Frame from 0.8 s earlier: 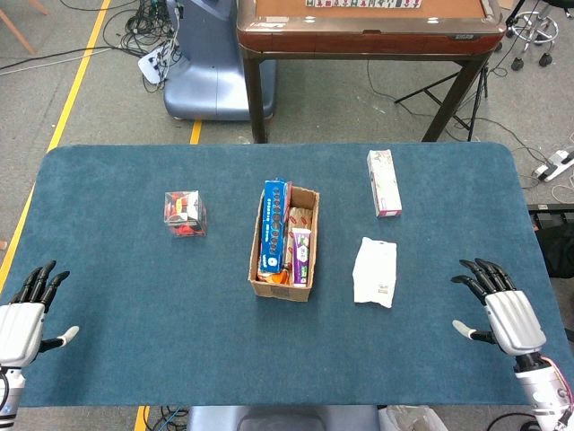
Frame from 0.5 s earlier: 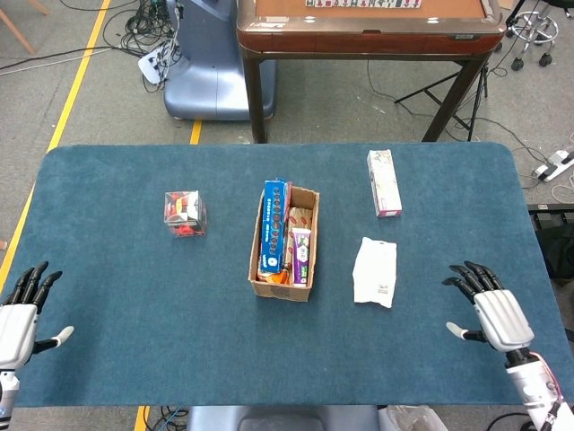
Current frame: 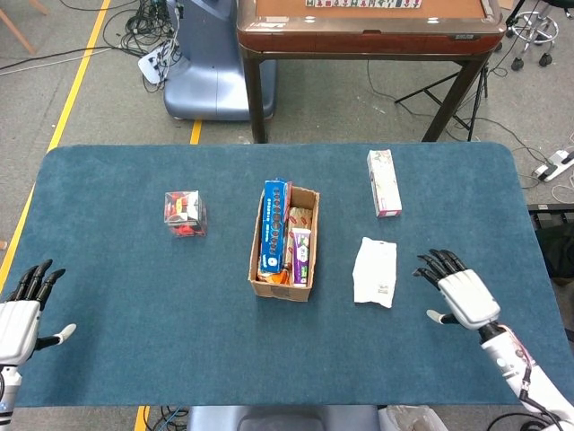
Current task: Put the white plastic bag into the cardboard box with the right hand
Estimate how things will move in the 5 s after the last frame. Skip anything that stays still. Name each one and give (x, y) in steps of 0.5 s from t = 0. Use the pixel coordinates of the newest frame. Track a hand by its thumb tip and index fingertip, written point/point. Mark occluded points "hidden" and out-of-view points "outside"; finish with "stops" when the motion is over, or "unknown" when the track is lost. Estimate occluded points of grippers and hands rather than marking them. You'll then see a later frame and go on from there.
white plastic bag: (375, 272) (375, 272) (377, 273) (381, 274) (390, 284) (396, 287) (381, 258) (341, 238) (305, 239) (289, 235) (287, 234)
left hand: (74, 325)/(65, 270) (72, 326)/(62, 270) (67, 325)/(55, 270) (64, 325)/(50, 269) (62, 325)/(49, 268) (63, 325)/(50, 269) (63, 326)/(50, 269) (61, 326)/(47, 269) (57, 326)/(41, 269) (54, 325)/(37, 268) (54, 326)/(37, 269)
right hand: (428, 312)/(413, 273) (414, 297)/(378, 252) (387, 297)/(351, 261) (376, 298)/(342, 268) (375, 300)/(351, 279) (376, 299)/(357, 280) (362, 270)/(341, 245) (323, 251)/(300, 225) (287, 254)/(264, 230) (280, 257)/(246, 229) (297, 253)/(260, 217)

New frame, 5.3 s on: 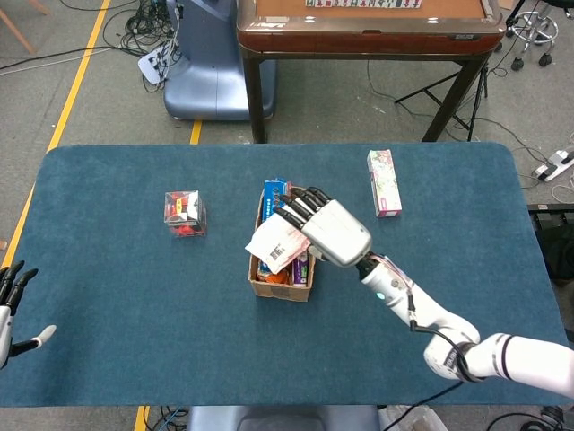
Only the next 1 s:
left hand: (55, 327)/(38, 269) (65, 326)/(54, 274) (74, 325)/(67, 277)
right hand: (309, 250)/(274, 209) (428, 260)/(418, 207) (479, 298)/(481, 246)

